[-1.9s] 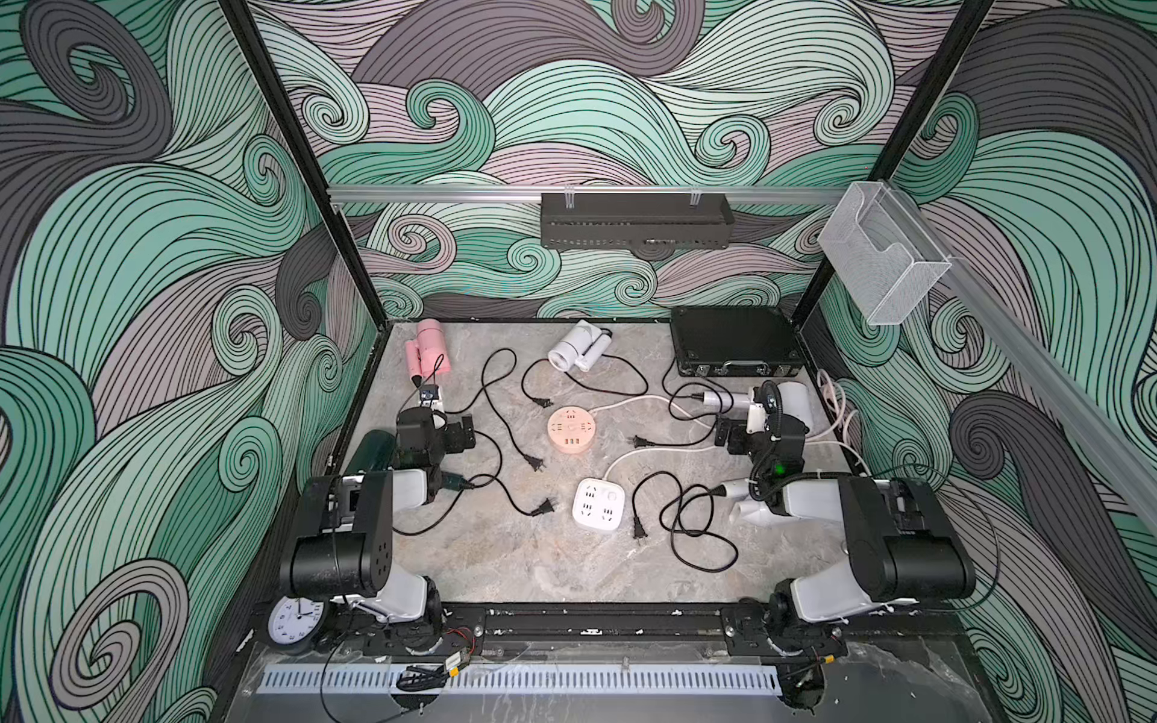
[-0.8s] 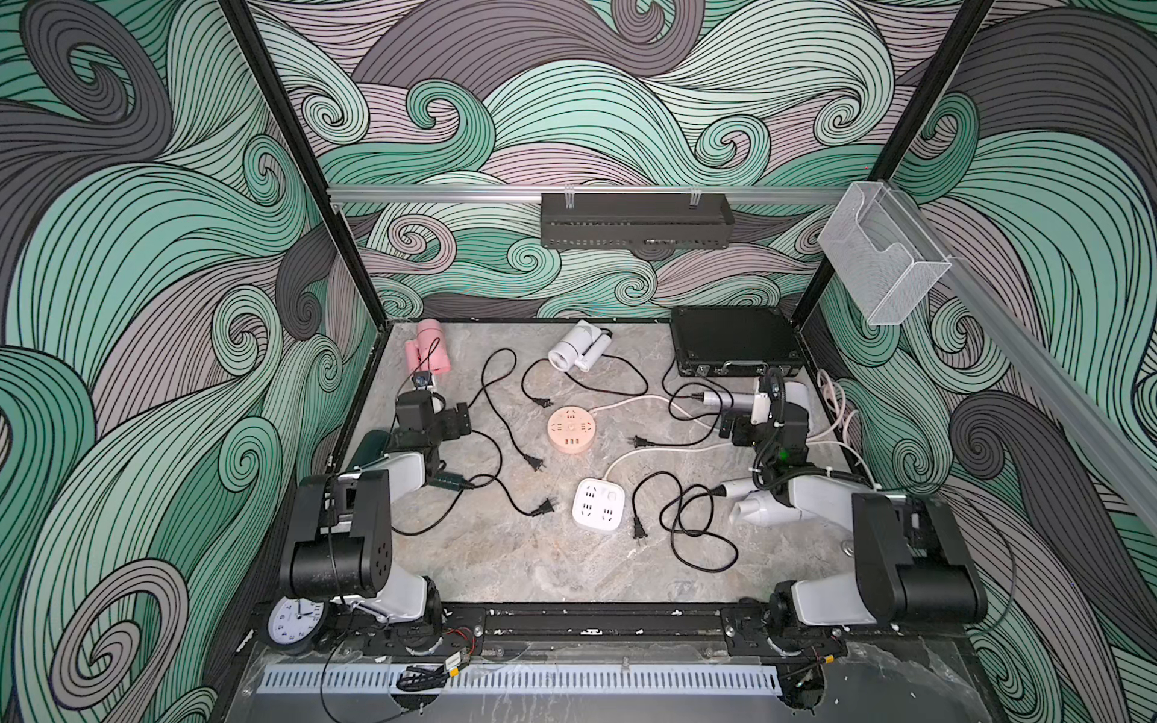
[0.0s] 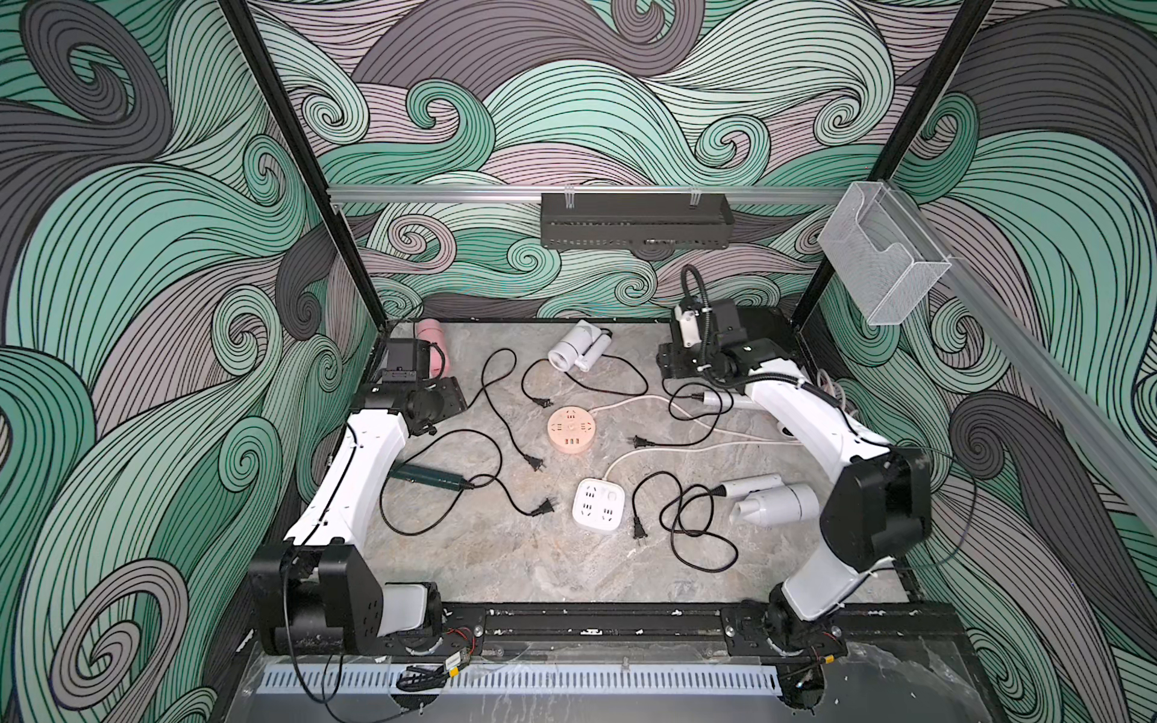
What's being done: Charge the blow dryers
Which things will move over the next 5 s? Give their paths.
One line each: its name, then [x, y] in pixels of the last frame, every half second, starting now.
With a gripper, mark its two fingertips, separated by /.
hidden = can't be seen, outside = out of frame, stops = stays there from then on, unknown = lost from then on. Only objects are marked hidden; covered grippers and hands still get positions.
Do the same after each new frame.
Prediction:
black plug of the folded white dryer: [542, 401] [542, 401] [542, 401] [542, 401] [542, 401] [542, 401] [541, 397] [536, 389] [532, 381] stops
left gripper: [461, 408]/[457, 390] [464, 426]/[462, 408] [472, 446]/[469, 429] [475, 453]/[472, 437] [475, 455]/[472, 439] [474, 457]/[471, 440] [483, 443]/[476, 428] [495, 416]/[492, 401] [507, 389]/[509, 373] [519, 378]/[521, 362] [531, 378]/[531, 364]
right gripper: [662, 374]/[660, 356] [572, 377]/[564, 362] [549, 398]/[539, 385] [546, 408]/[534, 395] [546, 410]/[536, 398] [546, 409]/[538, 401] [544, 404]/[537, 397] [540, 395]/[534, 388] [535, 387]/[531, 379] [537, 383]/[534, 375] [544, 382]/[540, 375]

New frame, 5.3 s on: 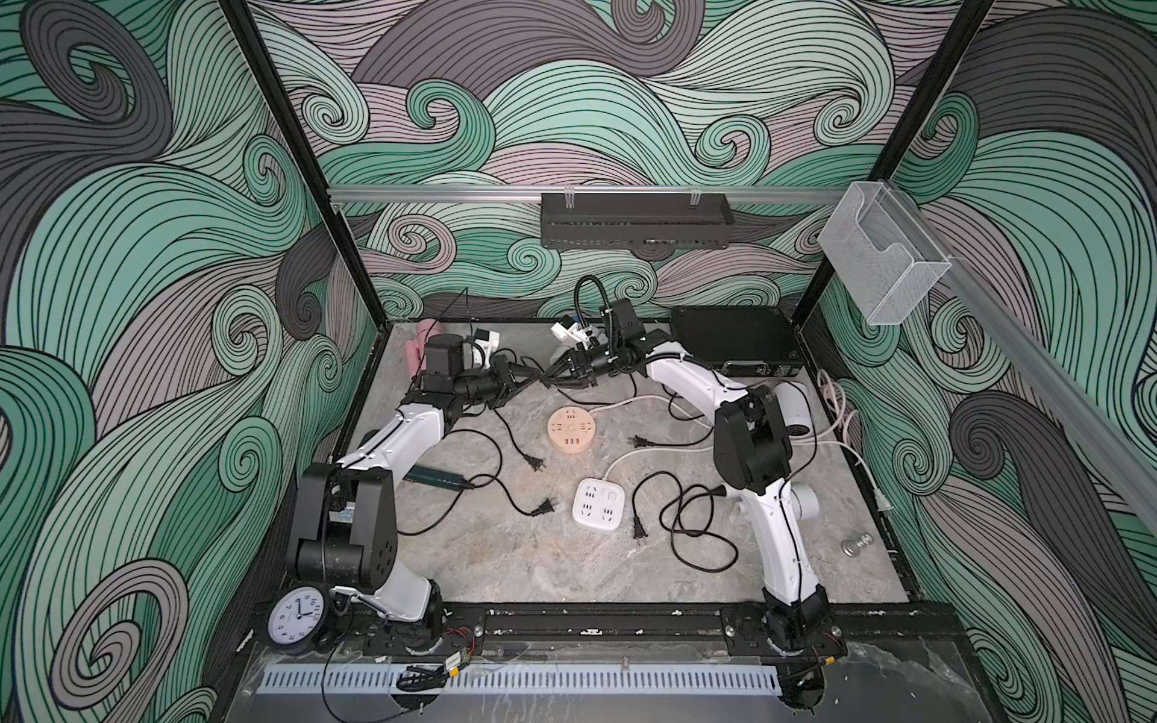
black plug of the folded white dryer: [535, 372] [532, 369] [542, 379] [564, 406] [567, 412] hidden hidden hidden hidden hidden hidden
left gripper: [539, 378]/[537, 365] [538, 376]/[536, 369] [546, 386]/[546, 378] [562, 410]/[568, 403] [563, 416]/[573, 412] [561, 419]/[573, 415] [560, 422]/[573, 419] stops
right gripper: [548, 381]/[544, 374] [556, 376]/[551, 367] [593, 375]/[589, 362] [643, 392]/[639, 380] [654, 403]/[648, 391] [654, 409]/[648, 397] [653, 414]/[646, 402] [652, 417]/[645, 405] stops

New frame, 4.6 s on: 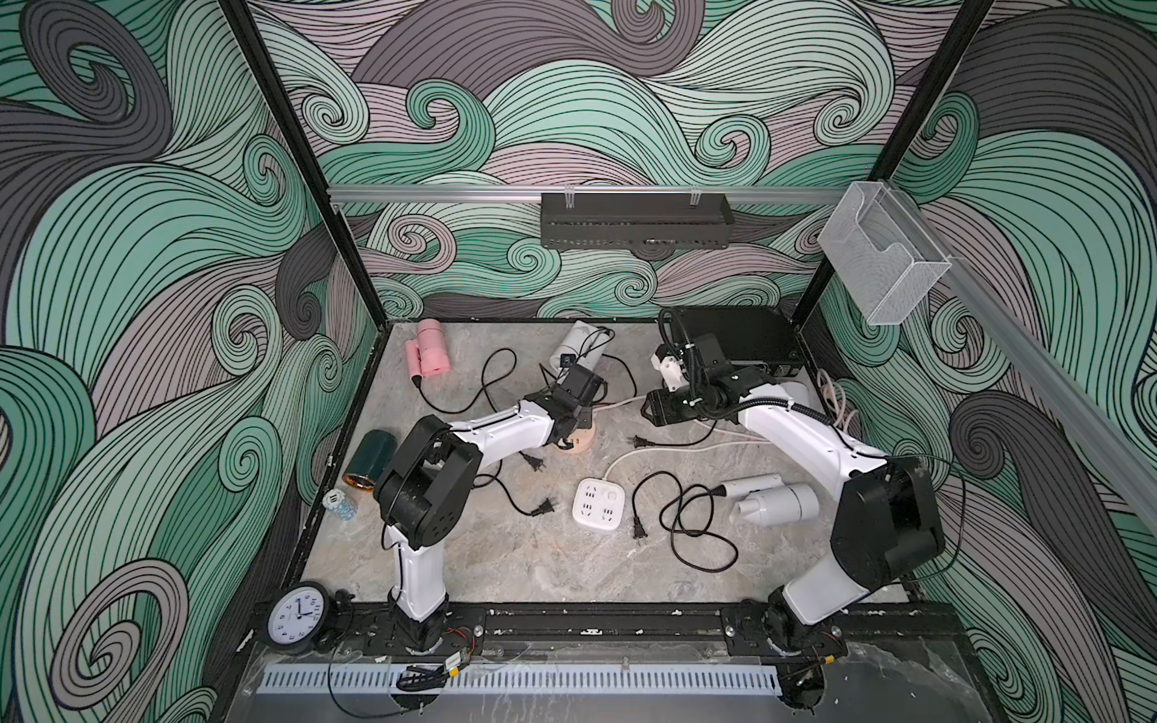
left gripper: [562, 432]/[575, 428] [564, 430]/[577, 427] [564, 428]/[577, 425] [564, 428]/[577, 425] [562, 430]/[577, 427] [548, 435]/[571, 433] [513, 430]/[525, 421] [486, 434]/[488, 420] [475, 442]/[473, 427] stops
right gripper: [649, 423]/[642, 410] [647, 425]/[640, 412] [645, 425]/[638, 412] [644, 426]/[636, 413] [643, 426]/[634, 414] [634, 427]/[624, 415] [594, 440]/[581, 427] [550, 462]/[534, 448] [534, 475]/[516, 460] stops

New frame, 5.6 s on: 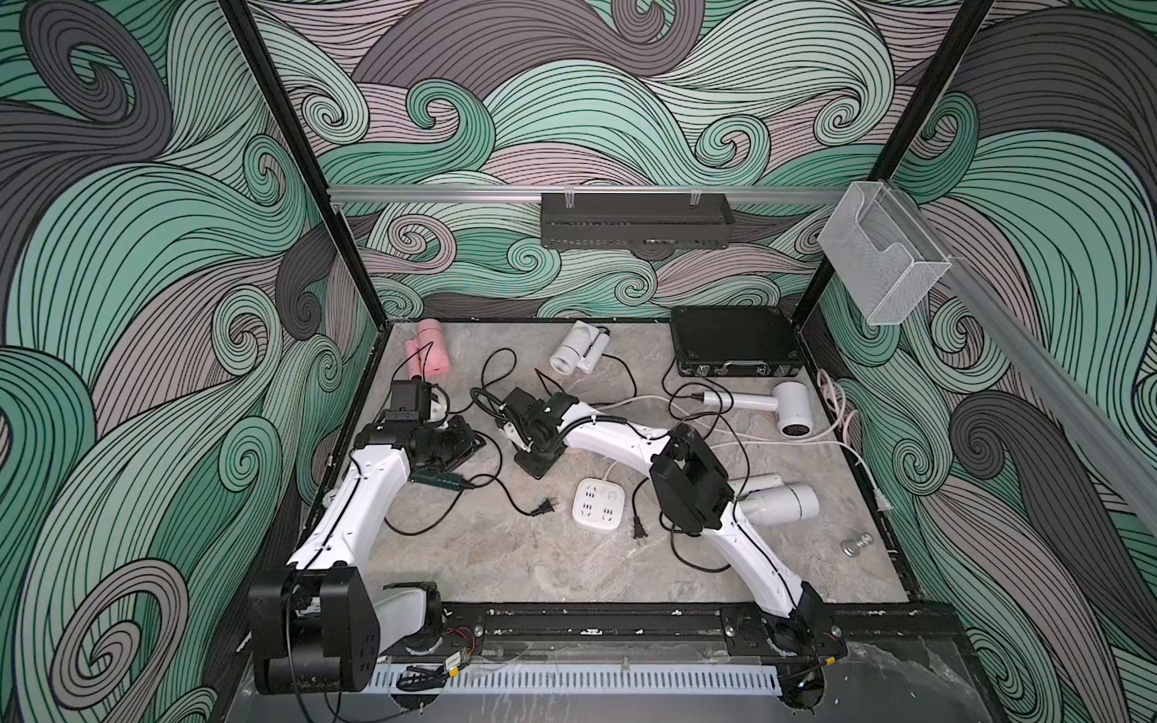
black plug of the pink dryer: hidden hidden hidden [522, 439] [522, 439] [528, 437] [536, 435] [548, 430] [553, 428] [557, 430] [562, 434]
left gripper: [483, 448]/[481, 434] [496, 450]/[495, 434] [509, 451]/[510, 435] [523, 448]/[523, 432] [528, 445]/[527, 433] [530, 442]/[531, 431] [535, 438]/[538, 430] [544, 432]/[553, 426] [549, 430]/[558, 426] [553, 432]/[562, 428] [558, 436]/[568, 433]
right gripper: [537, 475]/[526, 465] [538, 467]/[528, 458] [538, 459]/[530, 451] [539, 454]/[532, 446] [549, 447]/[541, 437] [580, 434]/[570, 421] [614, 433]/[603, 418] [643, 449]/[632, 433] stops

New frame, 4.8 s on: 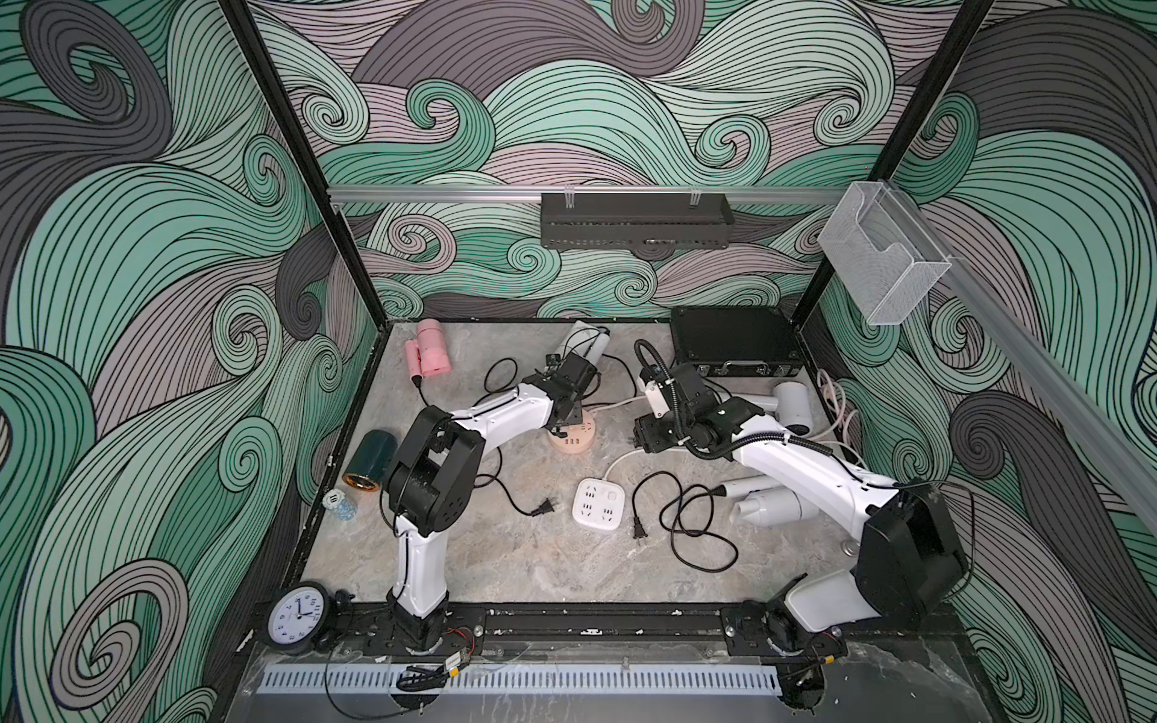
left gripper: [557, 434]/[566, 430] [560, 441]/[571, 437] [566, 450]/[577, 447] [566, 454]/[577, 449] [567, 455]/[578, 452] [565, 453]/[576, 451] [561, 449]/[574, 446] [557, 450]/[577, 448] [540, 465]/[567, 463] [534, 470]/[557, 465] [530, 471]/[549, 463]

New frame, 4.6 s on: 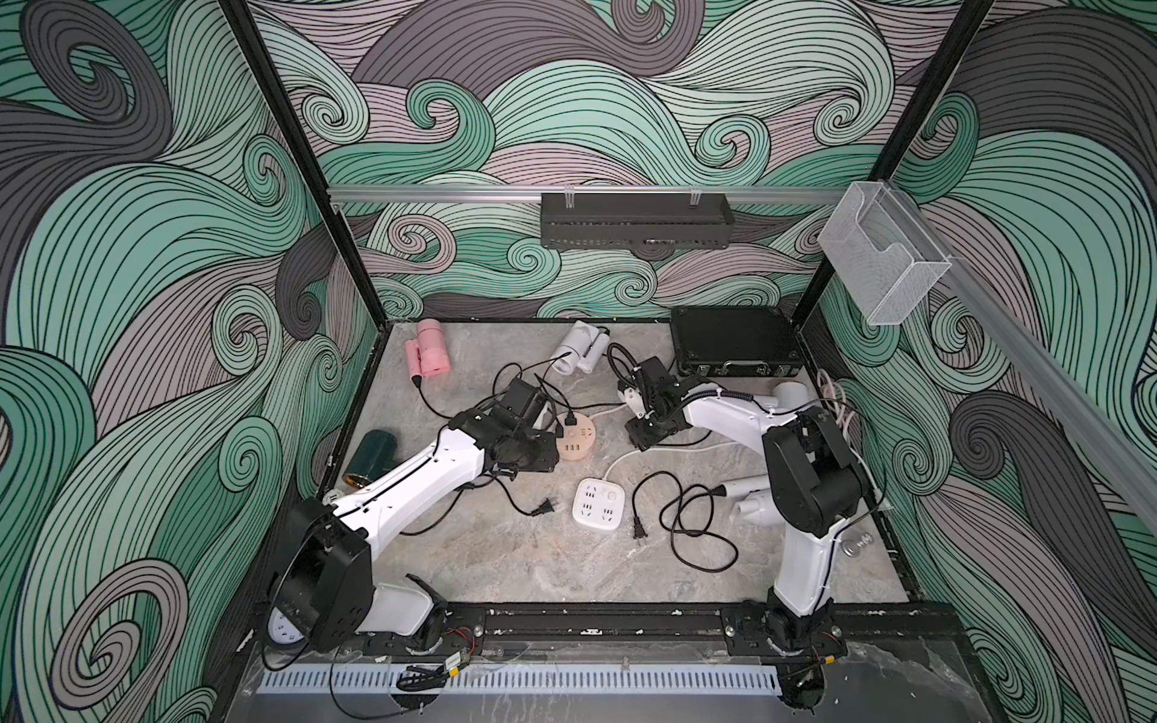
black plug of the long-handled white dryer: [642, 441] [642, 441] [642, 441] [640, 422] [632, 430] [625, 430] [621, 429] [619, 427] [620, 424] stops
left gripper: [533, 470]/[555, 465] [528, 472]/[547, 463] [524, 470]/[544, 461] [553, 451]/[564, 437] [589, 425]/[605, 410] [602, 427]/[615, 413] [610, 431]/[621, 418] [617, 431]/[622, 422] [625, 428]/[628, 422] stops
right gripper: [640, 448]/[627, 434] [642, 452]/[629, 437] [642, 447]/[634, 439] [645, 428]/[636, 421] [639, 437]/[630, 428] [635, 442]/[625, 431] [633, 443]/[622, 432] [636, 446]/[622, 431] [645, 441]/[634, 423] [658, 441]/[649, 422] [660, 452]/[649, 434]

